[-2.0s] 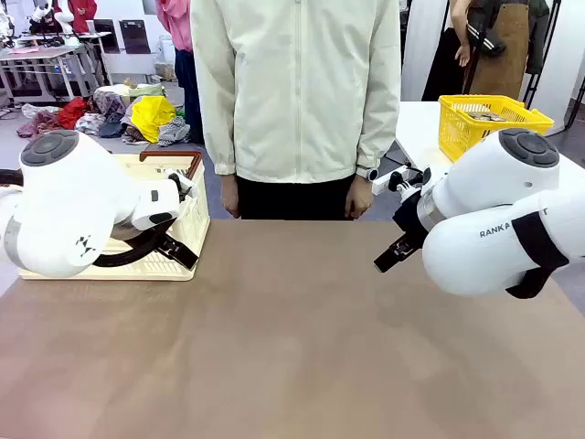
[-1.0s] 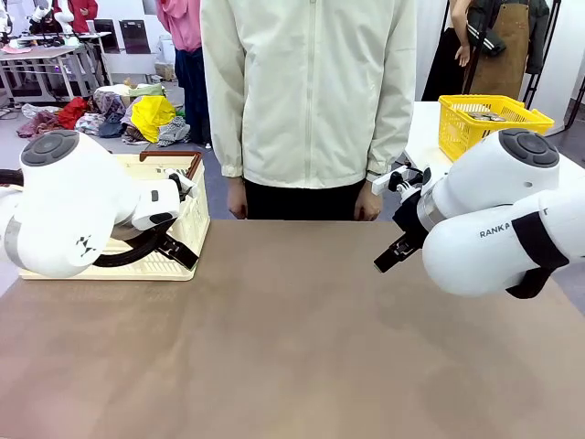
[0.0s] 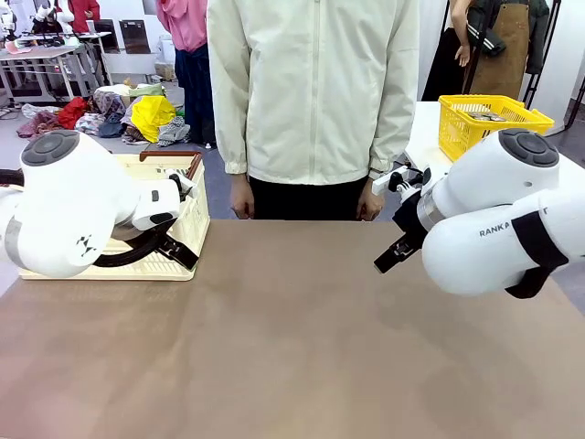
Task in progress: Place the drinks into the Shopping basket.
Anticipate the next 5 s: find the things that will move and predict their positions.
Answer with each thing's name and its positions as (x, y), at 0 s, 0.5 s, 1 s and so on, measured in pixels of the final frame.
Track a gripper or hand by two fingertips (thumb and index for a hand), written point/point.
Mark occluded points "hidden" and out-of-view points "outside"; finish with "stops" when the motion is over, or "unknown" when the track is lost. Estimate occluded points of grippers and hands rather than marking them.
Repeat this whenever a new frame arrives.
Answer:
green soda can: (473, 135) (473, 135) (473, 135) (473, 135) (473, 135) (473, 135) (473, 135) (466, 66) (367, 195) (294, 264) (252, 288)
hand on the left: (251, 217)/(245, 219) (253, 218)/(247, 219) (255, 218)/(249, 219) (263, 218)/(257, 220) (296, 218)/(289, 221) (328, 218)/(322, 222) (324, 214)/(319, 219) (315, 215)/(309, 220) (257, 203)/(251, 205) (238, 197)/(233, 197) (243, 195)/(240, 196)
hand on the right: (358, 218)/(366, 219) (359, 218)/(367, 219) (361, 218)/(368, 219) (367, 210)/(373, 212) (413, 155)/(421, 155) (459, 99)/(469, 99) (471, 116)/(483, 114) (460, 65)/(478, 52) (363, 175)/(374, 185) (288, 246)/(299, 258) (251, 269)/(265, 273)
robot's left gripper: (191, 268)/(161, 249) (218, 256)/(189, 261) (39, 135)/(39, 171) outside outside stops
robot's right gripper: (408, 249)/(378, 269) (405, 270)/(383, 264) (571, 231)/outside outside outside outside stops

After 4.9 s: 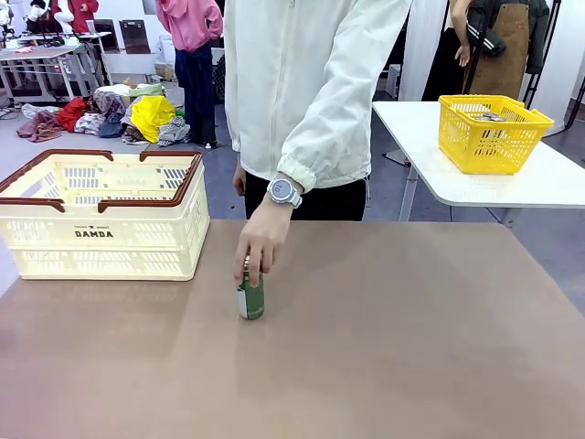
green soda can: (484, 135) (484, 135) (484, 135) (484, 135) (484, 135) (485, 132) (485, 116) (479, 102) (438, 147) (365, 194) (350, 241)
hand on the left: (243, 194)/(239, 195) (244, 202)/(240, 203) (258, 211)/(252, 213) (265, 212)/(258, 215) (268, 210)/(262, 214) (271, 209)/(265, 214) outside outside outside outside (244, 201)/(239, 203)
hand on the right: (239, 282)/(254, 285) (302, 217)/(310, 224) (366, 208)/(372, 211) (402, 177)/(412, 177) (431, 137)/(445, 134) (457, 104)/(473, 100) (470, 99)/(481, 102) (471, 92)/(482, 98) (419, 148)/(438, 151) (356, 185)/(378, 201) (344, 229)/(363, 249)
robot's left gripper: outside outside (127, 193)/(104, 214) (224, 242)/(190, 241) (224, 235)/(190, 236) (265, 246)/(217, 245) (264, 235)/(215, 234) (285, 240)/(236, 242) (281, 242)/(232, 244) (276, 261)/(229, 264) (200, 209)/(151, 222)

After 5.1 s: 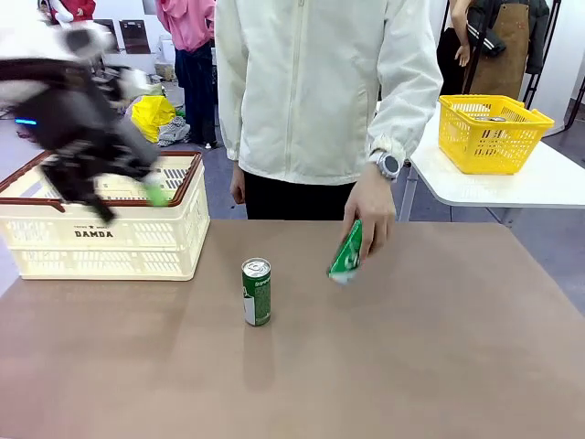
green soda can: (350, 251) (357, 280) (363, 303) stops
hand on the left: (244, 201)/(239, 203) (244, 200)/(239, 202) (244, 202)/(239, 204) (252, 214)/(245, 217) (260, 209)/(253, 212) outside outside outside outside outside outside
hand on the right: (344, 238)/(362, 259) (355, 239)/(384, 256) (365, 231)/(397, 242) (369, 199)/(375, 201) (373, 213)/(379, 216) (376, 214)/(382, 217) (379, 215)/(384, 218) (373, 214)/(379, 216) (366, 212)/(372, 213) (362, 212)/(368, 214) (360, 214)/(366, 217)
robot's left gripper: (150, 205)/(108, 221) outside outside/(4, 207) (103, 206)/(90, 224) (256, 245)/(210, 246) (264, 252)/(216, 245) (274, 248)/(226, 244) (280, 259)/(232, 261) (276, 278)/(231, 280) (279, 283)/(235, 285) (279, 286)/(235, 288)

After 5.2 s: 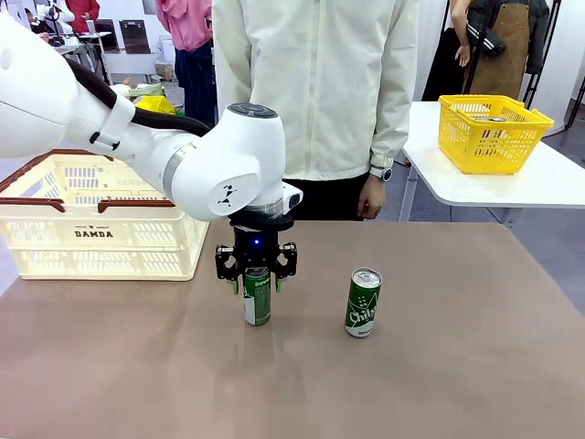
green soda can: (257, 292) (255, 278) (252, 264) (247, 250) (236, 243) (208, 208) (154, 154) (132, 164) (110, 174) (112, 189) (120, 206)
robot's left gripper: (278, 288)/(237, 289) (272, 291)/(243, 291) (275, 280)/(245, 281) (262, 241)/(227, 238) (257, 242)/(221, 239) (237, 210)/(201, 209) (140, 129)/(109, 124) (111, 161)/(85, 157) (119, 177)/(93, 173) (122, 178)/(97, 174) (135, 205)/(112, 202)

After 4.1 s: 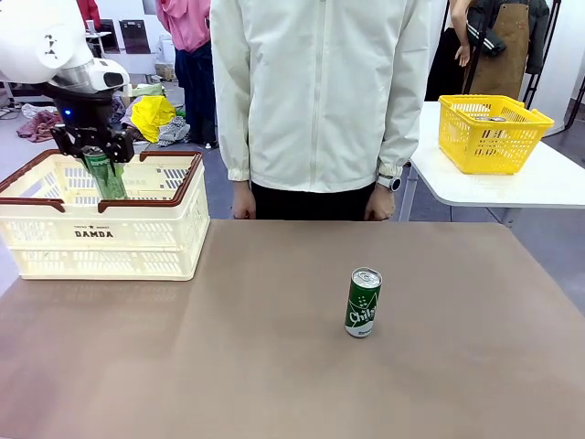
green soda can: (105, 176) (113, 192) (121, 209) (128, 222) (131, 223) (134, 229) stops
robot's left gripper: (118, 175)/(93, 171) (126, 183)/(102, 179) (137, 210)/(114, 207) (139, 221)/(117, 218) (140, 221)/(118, 216) (147, 217)/(113, 210) (145, 205)/(111, 198) (137, 131)/(102, 128) (62, 112)/(61, 141) outside outside

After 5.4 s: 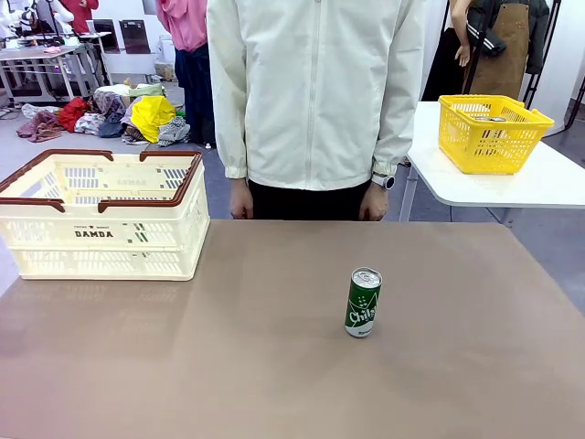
blue drink can: (493, 139) (493, 139) (493, 139) (493, 139) (493, 139) (511, 91) (462, 110) (371, 165) (288, 244) (276, 297) (272, 317)
hand on the left: (251, 217)/(244, 220) (271, 217)/(264, 222) (289, 217)/(283, 223) (306, 216)/(300, 222) (310, 211)/(305, 220) (306, 209)/(301, 217) (285, 212)/(279, 217) (259, 210)/(252, 213) (240, 202)/(234, 204) (235, 196)/(230, 198) (231, 191)/(228, 193)
hand on the right: (360, 219)/(367, 220) (369, 206)/(375, 208) (372, 190)/(377, 193) (412, 143)/(422, 147) (487, 111)/(500, 113) (495, 87)/(519, 80) (447, 108)/(473, 111) (364, 157)/(386, 172) (283, 226)/(305, 247) (263, 279)/(296, 297) (250, 299)/(295, 319)
robot's left gripper: outside outside (26, 146)/(32, 183) (247, 204)/(217, 221) (241, 195)/(211, 213) (340, 233)/(292, 241) (381, 253)/(332, 248) (390, 251)/(341, 245) (302, 169)/(239, 185) (17, 130)/outside (24, 142)/outside

